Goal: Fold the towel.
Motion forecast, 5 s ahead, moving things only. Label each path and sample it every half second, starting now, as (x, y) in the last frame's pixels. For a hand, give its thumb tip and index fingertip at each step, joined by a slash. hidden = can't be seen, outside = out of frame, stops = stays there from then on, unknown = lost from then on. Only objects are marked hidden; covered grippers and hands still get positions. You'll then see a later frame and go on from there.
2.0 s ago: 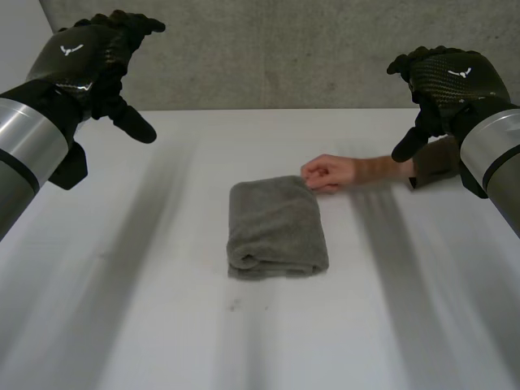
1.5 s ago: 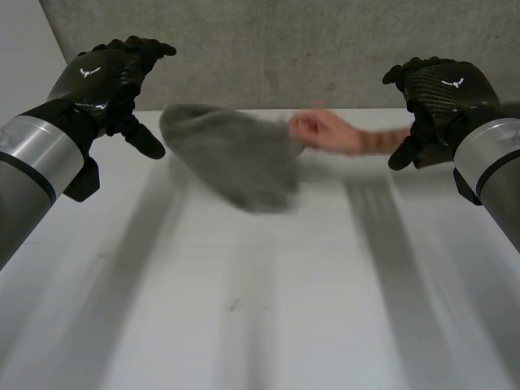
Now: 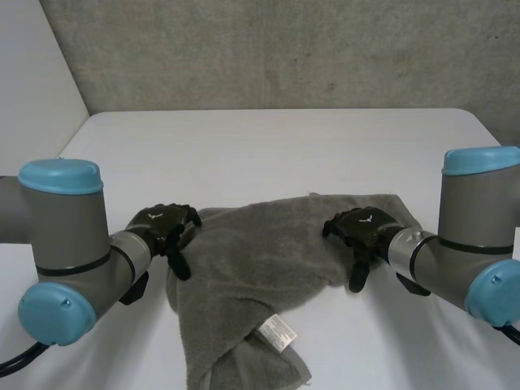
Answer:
gray towel: (268, 268) (248, 202) (274, 231) (284, 242) (284, 242) (283, 235) (265, 132) (260, 203) (260, 228) (260, 231) (260, 233)
left robot hand: (186, 276)/(199, 223) (175, 158)/(184, 143) (183, 248)/(206, 202) (193, 220)/(218, 163) (230, 245)/(248, 225) (188, 198)/(207, 174) (152, 95)/(162, 70) (168, 231)/(179, 206) (193, 272)/(204, 247) (207, 261)/(221, 242) (220, 251)/(238, 236)
right robot hand: (354, 288)/(325, 234) (357, 179)/(345, 161) (375, 245)/(345, 207) (376, 249)/(349, 201) (375, 255)/(350, 207) (343, 222)/(321, 180) (369, 85)/(357, 60) (364, 244)/(342, 222) (368, 264)/(344, 243) (368, 267)/(344, 245) (367, 270)/(344, 246)

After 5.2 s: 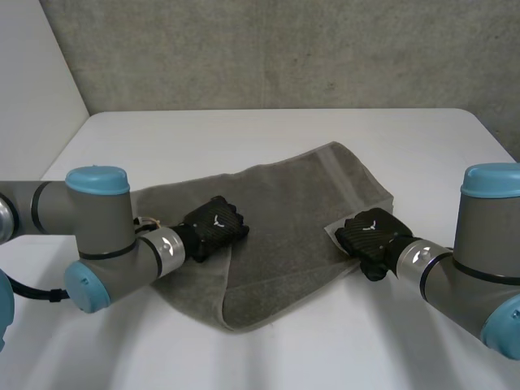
gray towel: (260, 234) (253, 236) (250, 237) (248, 227) (265, 222) (282, 216) (292, 212) (292, 212) (290, 207) (289, 202) (291, 208)
left robot hand: (226, 246)/(245, 234) (203, 236)/(220, 222) (193, 250)/(218, 232) (185, 224)/(205, 209) (162, 214)/(178, 200) (138, 204)/(151, 191) (122, 198)/(133, 186) (117, 198)/(128, 188) (120, 200)/(131, 190) (118, 201)/(129, 190) (104, 194)/(116, 181)
right robot hand: (367, 271)/(344, 247) (370, 262)/(349, 240) (370, 265)/(348, 242) (367, 232)/(348, 210) (379, 243)/(360, 215) (390, 254)/(373, 221) (408, 268)/(390, 232) (437, 288)/(413, 253) (435, 263)/(417, 237) (440, 237)/(428, 219) (469, 215)/(452, 197)

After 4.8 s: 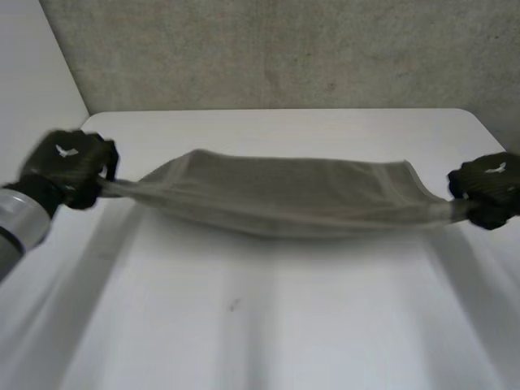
gray towel: (291, 196) (292, 227) (284, 81) (281, 189) (285, 238) (290, 232) (294, 221) (294, 223) (306, 224) (329, 228) (298, 230)
left robot hand: (97, 192)/(110, 179) (113, 198)/(125, 185) (68, 19)/(81, 3) (94, 186)/(107, 174) (106, 237)/(120, 225) (134, 191)/(146, 178) (153, 175)/(167, 151) (147, 176)/(174, 114) (152, 198)/(178, 133) (150, 202)/(178, 135) (145, 206)/(173, 135)
right robot hand: (473, 216)/(457, 198) (463, 213)/(443, 195) (497, 2)/(483, 0) (472, 210)/(447, 194) (464, 273)/(438, 253) (448, 237)/(429, 219) (444, 212)/(431, 182) (447, 212)/(434, 154) (465, 262)/(456, 224) (436, 236)/(428, 213) (224, 256)/(211, 242)

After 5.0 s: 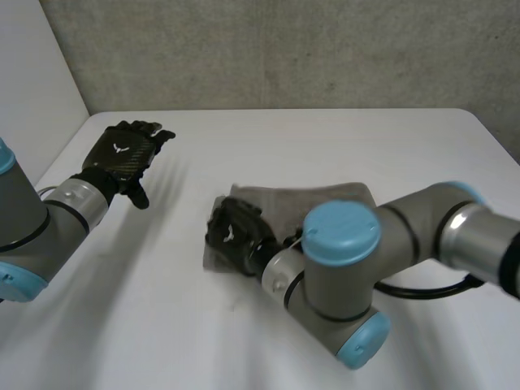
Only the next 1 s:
left robot hand: (145, 206)/(173, 135) (206, 199)/(236, 124) (223, 248)/(249, 181)
right robot hand: (224, 256)/(211, 242) (344, 226)/(314, 159) (382, 243)/(371, 219)

